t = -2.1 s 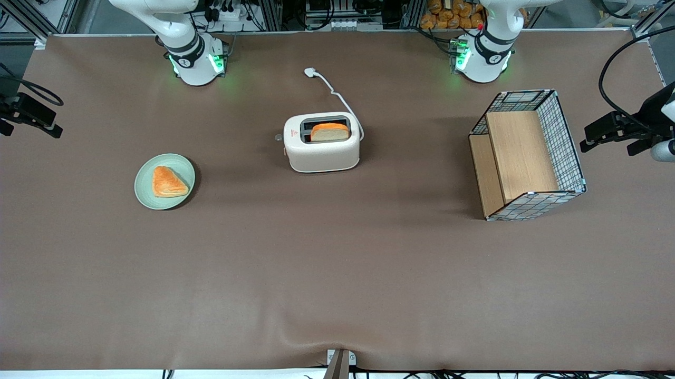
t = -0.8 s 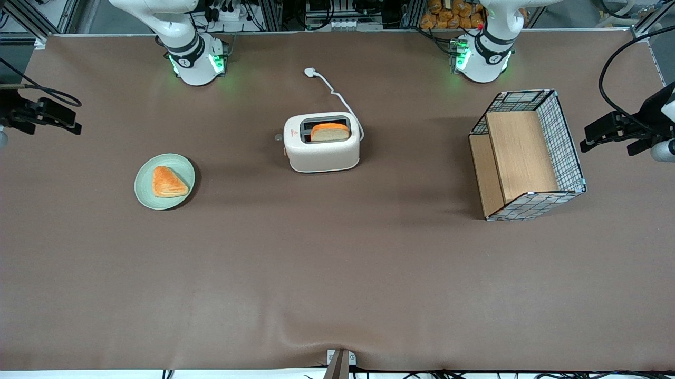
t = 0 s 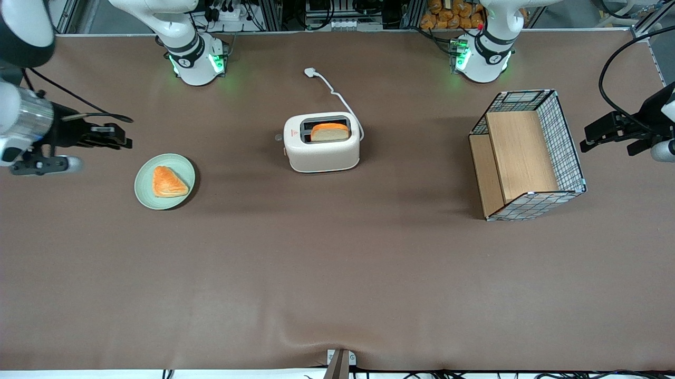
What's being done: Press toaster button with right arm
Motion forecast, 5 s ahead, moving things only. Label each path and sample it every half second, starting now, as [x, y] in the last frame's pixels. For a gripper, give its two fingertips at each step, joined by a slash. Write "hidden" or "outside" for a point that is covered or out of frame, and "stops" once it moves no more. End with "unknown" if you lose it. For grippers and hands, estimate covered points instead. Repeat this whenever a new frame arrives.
gripper: [120, 146]/[132, 144] [186, 147]/[186, 147] [229, 150]/[229, 150] [256, 144]/[256, 144] [269, 141]/[270, 141] [275, 140]/[276, 140] [276, 140]/[276, 140] [276, 141]/[277, 141] [278, 144]/[279, 144] [281, 146]/[282, 146] [282, 148]/[282, 148]

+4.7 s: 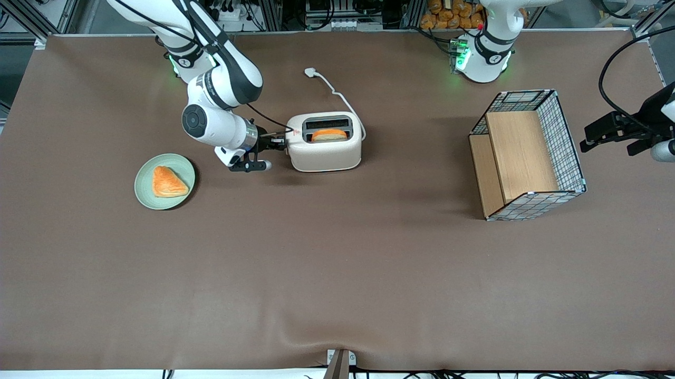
gripper: [282, 148]/[282, 148] [282, 148]/[282, 148] [282, 148]/[282, 148] [282, 148]/[282, 148] [282, 148]/[282, 148] [280, 147]/[281, 147] [248, 148]/[262, 148] [186, 162]/[214, 165] [128, 172]/[163, 175] [66, 159]/[104, 164] [34, 135]/[77, 137]

